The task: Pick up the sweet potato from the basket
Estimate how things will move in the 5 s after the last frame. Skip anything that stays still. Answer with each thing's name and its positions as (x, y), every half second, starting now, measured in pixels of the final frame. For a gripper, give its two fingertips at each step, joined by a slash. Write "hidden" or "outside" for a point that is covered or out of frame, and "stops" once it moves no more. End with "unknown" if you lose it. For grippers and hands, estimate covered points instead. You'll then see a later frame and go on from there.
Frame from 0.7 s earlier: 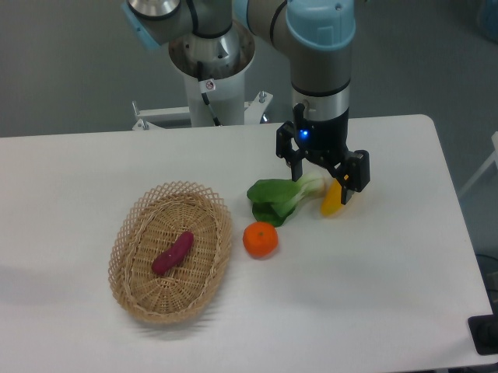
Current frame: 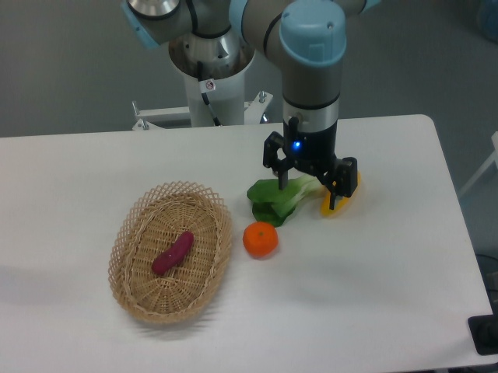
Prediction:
purple sweet potato: (174, 253) (174, 253) (174, 253) (174, 253) (174, 253) (174, 254) (175, 257) (176, 259) (186, 264) (235, 261) (300, 249)
gripper: (332, 203)/(285, 186) (292, 227)/(247, 210) (232, 243)/(193, 225) (198, 254)/(165, 232) (189, 262)/(156, 241) (188, 268)/(160, 251) (183, 265)/(168, 256) (180, 268)/(169, 261) (187, 272)/(176, 264) (243, 268)/(230, 261) (310, 256)/(296, 250)

